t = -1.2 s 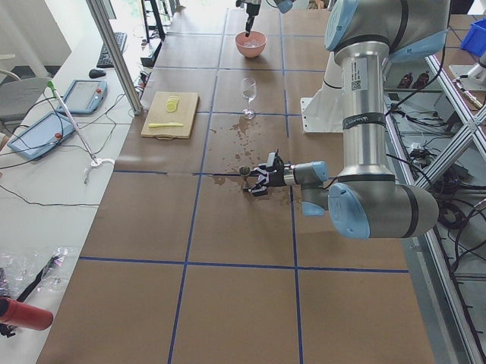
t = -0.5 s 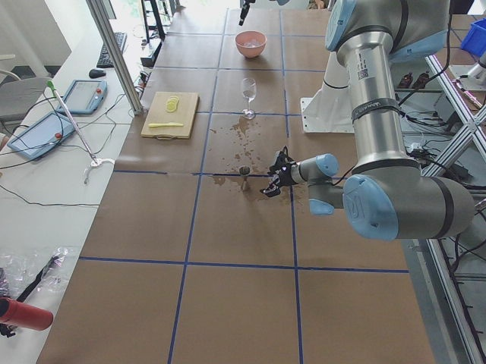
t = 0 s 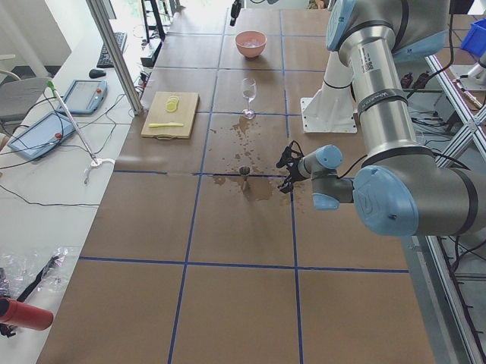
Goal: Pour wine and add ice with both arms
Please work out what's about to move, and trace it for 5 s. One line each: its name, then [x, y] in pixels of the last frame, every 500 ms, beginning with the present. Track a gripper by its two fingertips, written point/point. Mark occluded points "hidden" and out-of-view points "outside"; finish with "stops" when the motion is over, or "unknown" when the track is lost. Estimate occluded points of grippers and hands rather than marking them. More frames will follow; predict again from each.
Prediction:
robot's left gripper: [282, 187]/[290, 170] [287, 177]/[294, 159] [295, 167]/[300, 148] [287, 159]/[294, 142] [270, 154]/[278, 138] [254, 151]/[264, 137] [218, 142]/[233, 132] [174, 148]/[193, 139] [156, 167]/[174, 152] [159, 202]/[171, 179] [176, 236]/[185, 210]
robot's right gripper: [230, 27]/[231, 27] [235, 39]/[236, 39] [245, 58]/[246, 57] [250, 70]/[250, 69] [249, 77]/[249, 76] [248, 79]/[249, 77] [246, 74]/[248, 71] [233, 57]/[236, 55] [222, 42]/[223, 36] [224, 29]/[222, 20] [230, 15]/[227, 8]

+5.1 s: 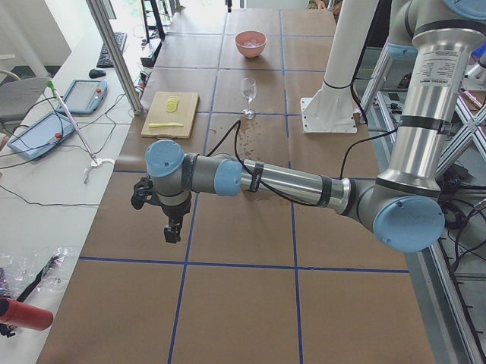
robot's left gripper: [177, 238]/[186, 213] [191, 253]/[198, 227] [203, 264]/[208, 237] [205, 266]/[210, 239] [204, 265]/[209, 238] [204, 265]/[209, 238] [204, 265]/[209, 238] [203, 266]/[209, 238] [203, 266]/[208, 239] stops
robot's right gripper: [230, 14]/[227, 6] [232, 6]/[230, 0] [234, 6]/outside [233, 4]/outside [233, 3]/outside stops

